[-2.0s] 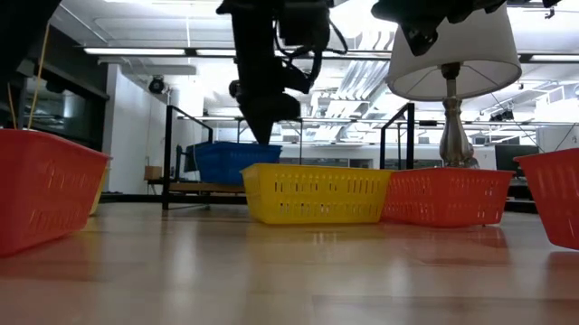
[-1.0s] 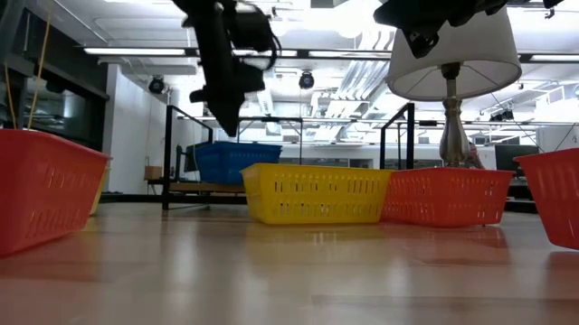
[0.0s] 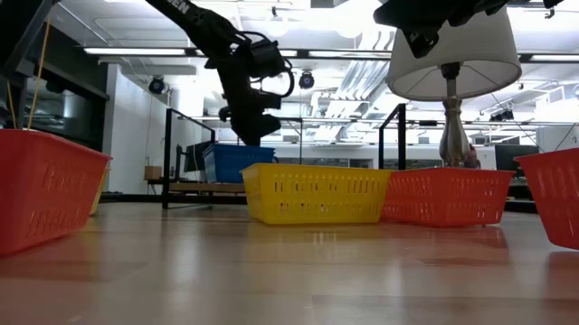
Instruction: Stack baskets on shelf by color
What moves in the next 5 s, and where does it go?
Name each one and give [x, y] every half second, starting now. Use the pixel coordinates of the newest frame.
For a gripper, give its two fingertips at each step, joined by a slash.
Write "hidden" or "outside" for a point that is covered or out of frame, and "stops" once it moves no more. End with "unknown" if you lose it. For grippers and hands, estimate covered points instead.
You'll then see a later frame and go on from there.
blue plastic basket: [239, 164] [233, 164] [227, 164] [221, 163] stops
robot's left gripper: [256, 151]/[256, 151] [279, 141]/[279, 141] [278, 157]/[278, 157] [261, 153]/[261, 153] outside outside outside outside outside stops
robot's right gripper: [375, 19]/[375, 19] [372, 24]/[372, 24] [373, 24]/[373, 24] [373, 25]/[373, 25] [373, 24]/[373, 24] outside outside outside outside outside outside

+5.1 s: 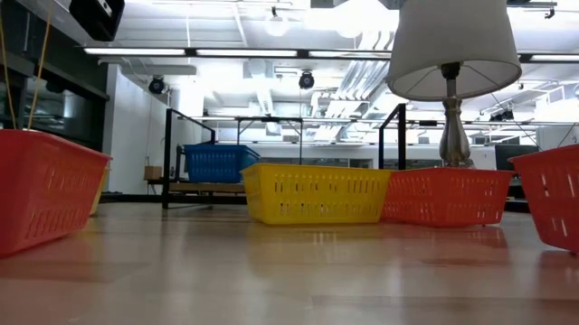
blue plastic basket: hidden hidden hidden [232, 69] [230, 104] [229, 118] [230, 126] [227, 141] [221, 159] stops
robot's right gripper: outside outside outside [232, 92]/[232, 92] [231, 118]/[231, 118] [228, 117]/[228, 117] [232, 118]/[232, 118] [232, 118]/[238, 116] [302, 104]/[301, 106] [366, 71]/[364, 71] [555, 49]/[554, 65]

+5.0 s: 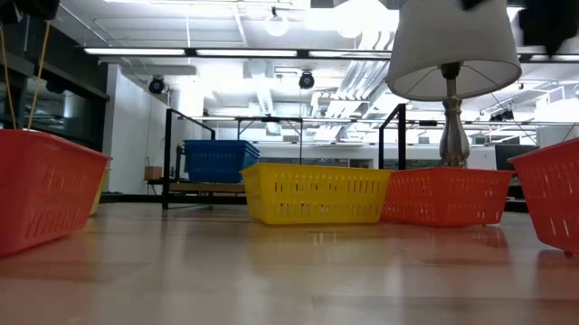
yellow plastic basket: hidden hidden hidden hidden [548, 87] [404, 19] [316, 101] [298, 137] [292, 152] [286, 166] [286, 166]
robot's right gripper: [555, 49]/[554, 65] outside outside outside outside outside [312, 81]/[312, 81] [300, 125]/[300, 125] [289, 122]/[289, 122] [290, 123]/[291, 121] [319, 78]/[319, 84]

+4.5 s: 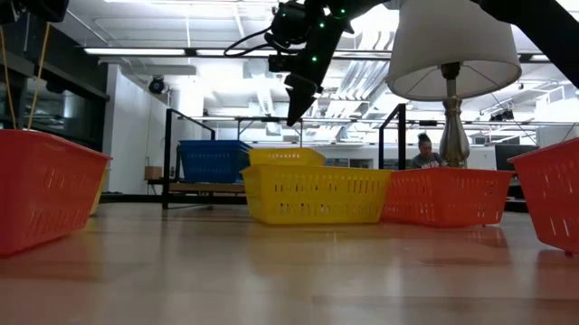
yellow plastic basket: [315, 193] [315, 193] [315, 193] [315, 193] [315, 193] [310, 193] [302, 193] [294, 193] stops
robot's right gripper: [290, 123]/[291, 121] [319, 78]/[319, 84] [367, 46]/[361, 54] [365, 68]/[366, 78] [349, 113]/[355, 123] [270, 151]/[270, 151] [247, 172]/[248, 172] [273, 142]/[273, 142] [333, 163]/[334, 163] [320, 167]/[334, 165] [325, 183]/[340, 180]

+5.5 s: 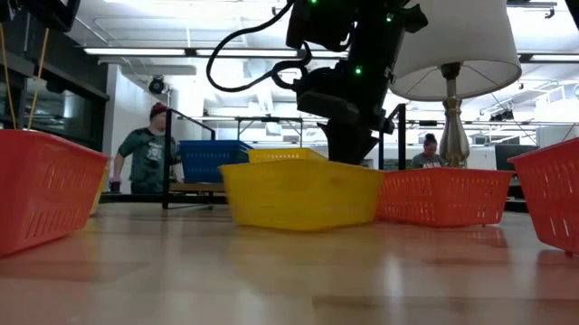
yellow plastic basket: [301, 194] [259, 111] [288, 88] [294, 112] [293, 124] [296, 137] [294, 158] [294, 162] stops
robot's right gripper: [334, 183]/[336, 183] [284, 87]/[284, 87] [298, 45]/[298, 45] [306, 95]/[306, 95] [304, 102]/[304, 102] [300, 116]/[300, 116] [300, 114]/[302, 113] [333, 125]/[335, 124] [352, 139]/[352, 139] [339, 152]/[339, 152] [324, 157]/[324, 157]

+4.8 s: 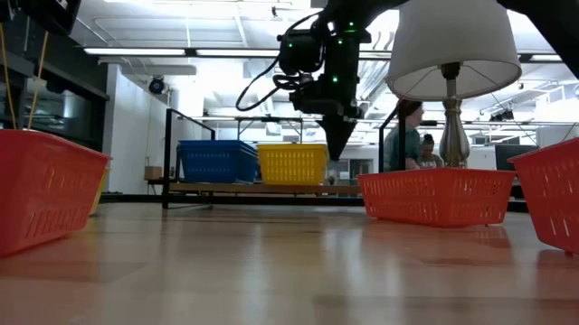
yellow plastic basket: [56, 188] [56, 188] [56, 188] [56, 188] [56, 188] [56, 188] [56, 188] [100, 179] [226, 79] [273, 92] [282, 105]
red plastic basket: [41, 190] [41, 190] [41, 190] [41, 190] [41, 190] [41, 190] [41, 190] [24, 191] stops
robot's left gripper: outside outside outside outside [96, 80]/[95, 80] [109, 131]/[98, 132] [120, 172]/[85, 184] [133, 175]/[131, 176] [235, 42]/[235, 42] [275, 60]/[275, 60] [283, 81]/[283, 81]
robot's right gripper: [334, 158]/[334, 158] [338, 152]/[338, 152] [341, 122]/[341, 122] [268, 67]/[268, 67] [285, 52]/[285, 52] [313, 49]/[313, 49] [323, 60]/[323, 60] [349, 57]/[349, 57] [397, 30]/[397, 30] [425, 36]/[425, 36] [424, 34]/[424, 34]

